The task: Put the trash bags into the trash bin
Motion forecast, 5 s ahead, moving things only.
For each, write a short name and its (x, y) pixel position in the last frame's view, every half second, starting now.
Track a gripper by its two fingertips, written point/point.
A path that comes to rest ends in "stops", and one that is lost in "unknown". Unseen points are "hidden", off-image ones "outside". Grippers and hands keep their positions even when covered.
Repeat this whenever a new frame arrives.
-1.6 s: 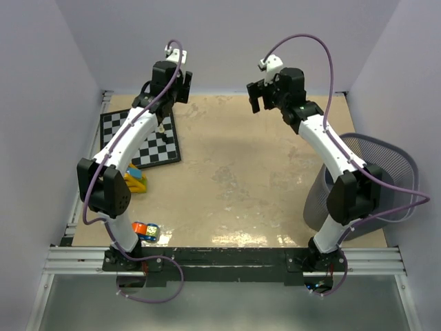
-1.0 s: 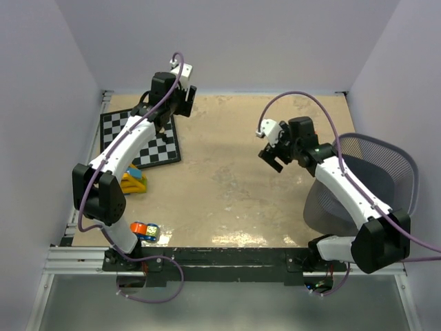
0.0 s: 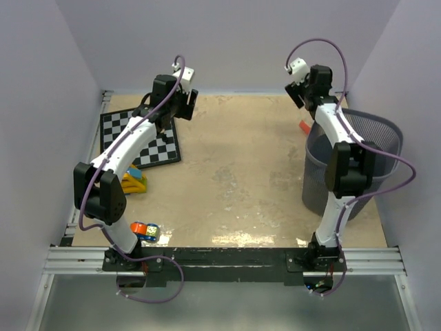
red trash bag roll: (307, 129) (307, 129) (307, 129) hidden hidden hidden (229, 99) (223, 106) (226, 111) (230, 108) (233, 106)
grey mesh trash bin: (352, 161) (353, 155) (354, 149) (358, 145) stops
robot's left gripper: (175, 103)/(191, 109) (173, 111)/(190, 117) (171, 119)/(188, 125) (166, 124)/(183, 128) (168, 124)/(184, 128) (172, 125)/(187, 129) (184, 128)/(200, 136) (201, 118)/(216, 125) (220, 107)/(225, 111) (212, 115)/(212, 116) (221, 107)/(229, 118)
robot's right gripper: (299, 97)/(317, 84) (245, 105)/(263, 90) (274, 129)/(289, 116) (300, 121)/(314, 109) (303, 133)/(308, 128) (294, 129)/(294, 129) (230, 99)/(230, 99) (222, 103)/(222, 103) (221, 108)/(221, 108) (231, 97)/(231, 97) (230, 104)/(230, 104)

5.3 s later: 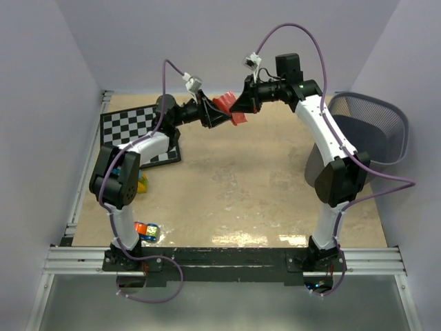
red trash bag roll: (230, 108) (229, 106) (236, 105) (200, 89) (237, 74) (242, 66) (192, 79) (197, 108) (237, 70) (262, 70) (274, 68)
robot's left gripper: (229, 111)/(232, 116) (224, 115)/(225, 116) (202, 112)/(208, 114) (179, 101)/(187, 103) (167, 108)/(176, 110) (162, 107)/(171, 109) (159, 107)/(169, 108) (155, 108)/(165, 110) (151, 110)/(161, 112) stops
robot's right gripper: (229, 110)/(229, 110) (230, 110)/(230, 110) (234, 88)/(234, 88) (203, 96)/(203, 96) (234, 73)/(234, 73) (246, 68)/(246, 68) (220, 59)/(220, 59) (217, 87)/(217, 87) (257, 47)/(257, 47) (208, 99)/(208, 99) (196, 116)/(196, 116)

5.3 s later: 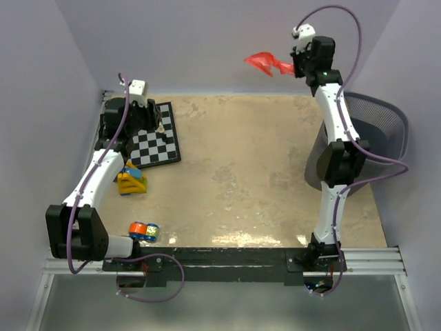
red trash bag roll: (269, 64) (248, 95) (231, 102) (244, 80) (246, 87) (226, 120) (211, 144) (212, 141) (208, 138) (205, 137) (202, 137)
robot's left gripper: (149, 112)/(160, 114) (148, 113)/(159, 114) (147, 113)/(158, 115) (146, 115)/(157, 116) (144, 114)/(156, 116) (148, 114)/(161, 116) (173, 120)/(181, 136) (186, 117)/(193, 136) (199, 118)/(204, 132) (196, 110)/(196, 111) (202, 124)/(202, 124)
robot's right gripper: (288, 65)/(288, 65) (270, 55)/(270, 55) (259, 45)/(259, 45) (245, 50)/(245, 50) (204, 112)/(204, 112) (185, 144)/(185, 144) (202, 119)/(202, 119) (197, 122)/(197, 122) (191, 104)/(191, 104) (193, 106)/(193, 106) (236, 89)/(247, 74)

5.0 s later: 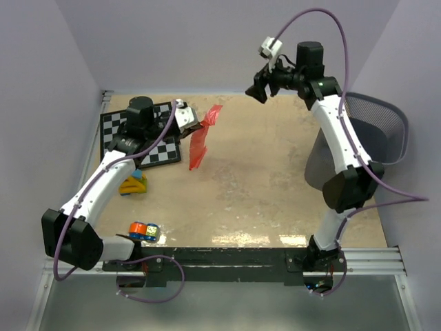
red trash bag roll: (202, 137) (212, 151) (210, 151) (215, 144) (220, 140) (219, 141) (219, 141) (217, 142) (209, 148) (207, 148) (215, 145)
robot's left gripper: (203, 125)/(203, 125) (207, 135)/(207, 135) (207, 135)/(207, 135) (202, 126)/(204, 131) (200, 110)/(207, 132) (204, 119)/(210, 135) (210, 127)/(213, 135) (208, 127)/(208, 127) (216, 121)/(216, 121) (218, 117)/(218, 117) (224, 115)/(224, 115)
robot's right gripper: (243, 93)/(254, 76) (228, 131)/(228, 105) (220, 118)/(220, 111) (220, 117)/(220, 117) (219, 128)/(219, 128) (219, 123)/(219, 123) (219, 122)/(219, 122) (219, 126)/(219, 126) (212, 120)/(212, 120) (218, 115)/(218, 115) (218, 115)/(218, 115)

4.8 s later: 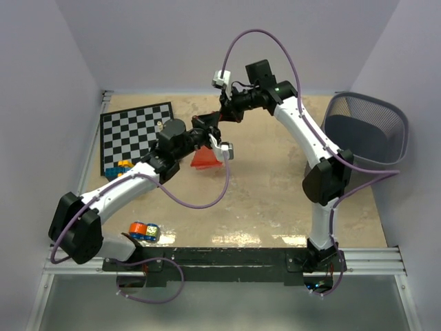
red trash bag roll: (207, 147) (224, 143) (208, 137) (224, 132) (207, 142) (221, 131) (216, 142) (214, 139) (215, 139) (210, 133) (214, 119)
robot's left gripper: (219, 113)/(219, 113) (222, 113)/(222, 113) (214, 111)/(214, 111) (213, 111)/(213, 111) (214, 105)/(214, 105) (215, 103)/(215, 103) (216, 107)/(216, 107) (211, 107)/(211, 107) (213, 103)/(213, 103) (218, 109)/(218, 109) (213, 107)/(213, 107)
robot's right gripper: (216, 120)/(216, 120) (213, 116)/(213, 116) (216, 111)/(216, 111) (214, 118)/(214, 118) (215, 118)/(215, 118) (213, 115)/(213, 115) (212, 111)/(212, 111) (211, 109)/(211, 109) (209, 118)/(209, 118) (210, 105)/(210, 105) (215, 104)/(215, 104)

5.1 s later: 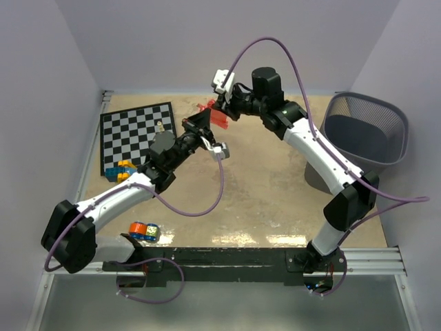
red trash bag roll: (215, 115) (211, 143) (218, 133) (220, 134) (211, 149) (212, 141) (210, 148) (209, 153) (208, 156) (206, 155) (204, 152)
robot's left gripper: (210, 109)/(210, 109) (210, 108)/(210, 108) (212, 106)/(212, 106) (212, 115)/(212, 115) (210, 119)/(210, 119) (209, 121)/(209, 121) (208, 129)/(208, 129) (208, 134)/(208, 134) (208, 135)/(208, 135) (201, 129)/(202, 139) (196, 129)/(199, 135)
robot's right gripper: (213, 106)/(213, 106) (211, 114)/(211, 114) (215, 118)/(215, 118) (218, 119)/(221, 110) (220, 119)/(224, 106) (216, 124)/(218, 108) (219, 125)/(219, 106) (217, 131)/(215, 111) (212, 134)/(211, 129) (213, 134)/(213, 134) (211, 127)/(211, 127)

